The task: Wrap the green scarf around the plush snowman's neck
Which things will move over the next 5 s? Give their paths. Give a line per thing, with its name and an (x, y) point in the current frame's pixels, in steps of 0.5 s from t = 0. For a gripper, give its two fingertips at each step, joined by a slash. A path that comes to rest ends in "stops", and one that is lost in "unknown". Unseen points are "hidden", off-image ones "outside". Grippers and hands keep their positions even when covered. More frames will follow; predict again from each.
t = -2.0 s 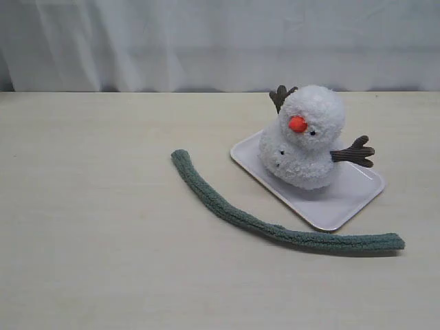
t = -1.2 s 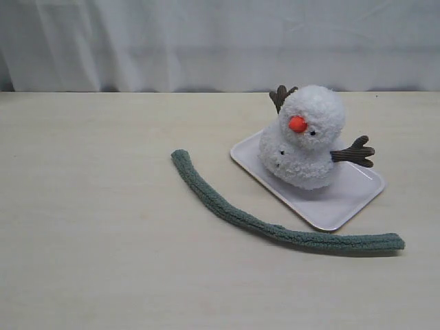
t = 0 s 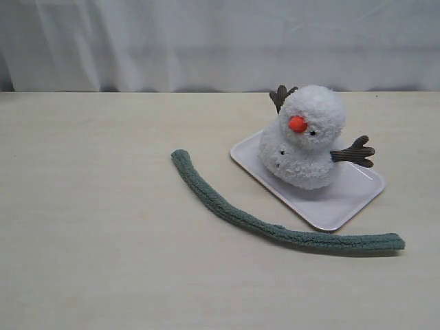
green scarf: (272, 223) (272, 223) (272, 223) (272, 223) (273, 223) (262, 211) (249, 197) (251, 172) (282, 133) (297, 114) (297, 123)
robot's right gripper: outside (327, 172)/(364, 160) (239, 218)/(269, 193) (231, 232)/(251, 202) (248, 235)/(255, 218) (241, 239)/(242, 237) (231, 179)/(233, 176) (249, 116)/(251, 112) (277, 65)/(278, 60) (295, 62)/(294, 59) (317, 70)/(316, 67)

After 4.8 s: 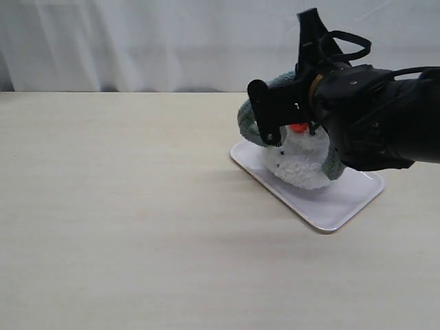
green scarf: (292, 120) (304, 129) (277, 97) (294, 124) (294, 126) (294, 127) (294, 128) (293, 128) (297, 126) (306, 126) (313, 126)
robot's right gripper: (310, 72)/(309, 69) (306, 61)/(306, 58) (296, 28)/(299, 25) (304, 61)/(306, 58) (304, 46)/(306, 43) (342, 59)/(344, 57) (325, 73)/(326, 70) (312, 87)/(328, 66) (308, 82)/(333, 64) (344, 90)/(353, 86) (326, 99)/(349, 88)

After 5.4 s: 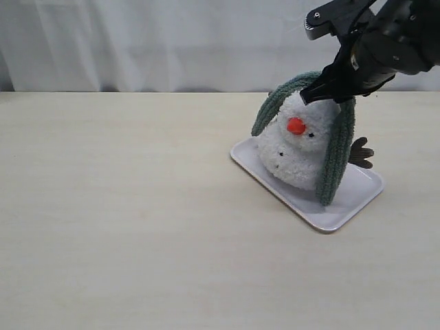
robot's right gripper: (331, 92)/(357, 80) (325, 92)/(351, 81) (333, 84)/(351, 79) (331, 100)/(334, 99) (332, 87)/(343, 84) (345, 107)/(361, 102) (341, 130)/(352, 126) (343, 119)/(356, 115) (360, 114)/(376, 109) (352, 127)/(354, 126) (339, 129)/(341, 128)

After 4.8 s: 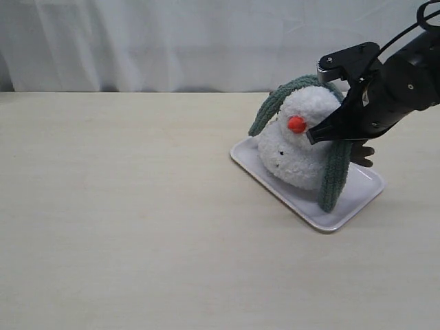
green scarf: (314, 133) (312, 133) (313, 134) (315, 135) (316, 137) (317, 139) (317, 140) (317, 140) (315, 141) (301, 144) (276, 146)
white plush snowman: (305, 140) (304, 139) (304, 140) (305, 141) (306, 141) (307, 147) (308, 149) (309, 149) (307, 149) (296, 153) (279, 158)
white rectangular tray: (307, 175) (307, 175) (307, 175) (307, 175) (307, 175) (308, 177) (308, 182) (307, 183) (307, 183) (298, 184) (280, 186)
robot's right gripper: (343, 134)/(346, 133) (335, 137)/(338, 136) (328, 107)/(357, 99) (321, 72)/(324, 71) (304, 87)/(307, 87) (309, 102)/(315, 99) (301, 96)/(336, 78) (304, 126)/(336, 105) (300, 133)/(328, 114) (295, 134)/(298, 130) (285, 146)/(284, 141)

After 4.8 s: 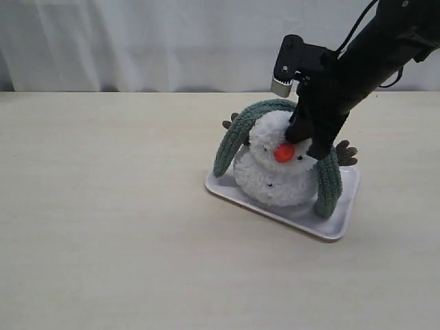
green scarf: (281, 146) (268, 146) (267, 145) (267, 144) (267, 144) (268, 147) (269, 154) stops
white plush snowman: (283, 157) (274, 160) (273, 157) stops
white rectangular tray: (285, 186) (273, 186) stops
robot's right gripper: (287, 140)/(288, 135) (283, 144)/(281, 138) (281, 147)/(279, 111) (268, 87)/(276, 64) (240, 87)/(242, 85) (237, 109)/(238, 108) (244, 121)/(246, 119) (243, 130)/(245, 128) (227, 113)/(243, 100) (199, 185)/(197, 145) (207, 200)/(196, 165)

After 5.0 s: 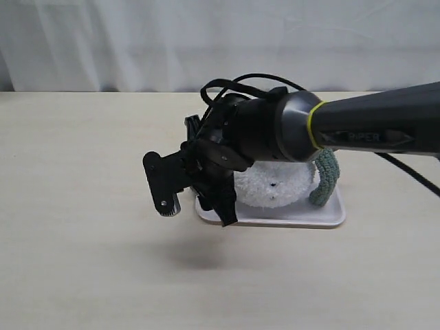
green scarf: (268, 155) (269, 155) (270, 155) (271, 155) (271, 155) (272, 156) (274, 157) (276, 158) stops
robot's right gripper: (207, 200)/(196, 165) (213, 197)/(201, 170) (196, 179)/(195, 177) (211, 174)/(207, 162) (216, 204)/(197, 173) (217, 199)/(203, 180) (204, 170)/(202, 167) (229, 176)/(228, 173) (260, 205)/(259, 202) (262, 217)/(247, 184) (249, 206)/(247, 162)

